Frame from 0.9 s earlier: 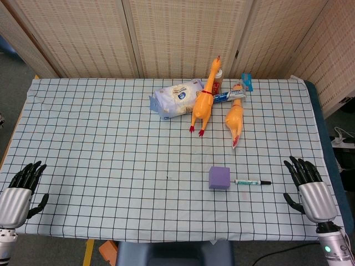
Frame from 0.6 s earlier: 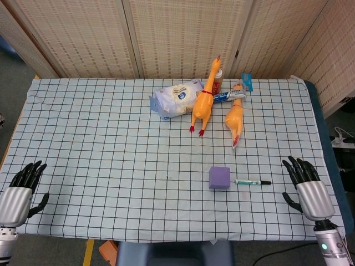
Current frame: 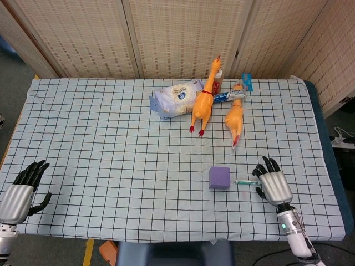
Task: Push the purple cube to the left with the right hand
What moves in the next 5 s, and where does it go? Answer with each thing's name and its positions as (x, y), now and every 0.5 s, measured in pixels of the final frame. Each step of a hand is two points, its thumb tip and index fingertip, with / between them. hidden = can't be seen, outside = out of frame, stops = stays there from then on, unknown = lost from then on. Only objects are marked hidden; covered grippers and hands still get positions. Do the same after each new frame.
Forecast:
purple cube: (220, 178) (220, 178) (220, 178) (220, 178) (220, 178) (220, 178) (220, 178) (220, 178) (220, 178) (220, 178) (212, 179)
white and green marker with black cap: (253, 182) (253, 182) (253, 182) (255, 185) (256, 186) (257, 187) (258, 187) (260, 187) (266, 177) (250, 177) (238, 177)
right robot hand: (257, 188)/(254, 173) (250, 186)/(246, 174) (247, 186)/(244, 176) (248, 187)/(245, 178) (248, 188)/(246, 180) (249, 189)/(247, 181) (250, 189)/(248, 182) (252, 188)/(251, 182) (258, 179)/(257, 172) (243, 179)/(240, 173) (230, 180)/(227, 173)

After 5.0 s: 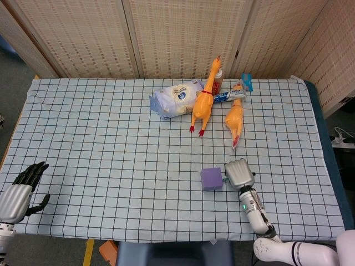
purple cube: (212, 179) (202, 182) (198, 182) (185, 183) (169, 182) (153, 182) (138, 181) (123, 181) stops
white and green marker with black cap: (238, 177) (229, 179) (224, 180) (212, 181) (196, 181) (180, 181) (165, 180) (150, 181) (153, 179) (184, 169) (228, 172)
right robot hand: (230, 180)/(227, 173) (221, 182)/(218, 176) (216, 183)/(212, 177) (203, 184)/(200, 179) (187, 184)/(183, 179) (171, 184)/(167, 179) (155, 184)/(151, 179) (140, 185)/(136, 180) (142, 183)/(138, 178) (172, 173)/(169, 168) (219, 176)/(216, 169)

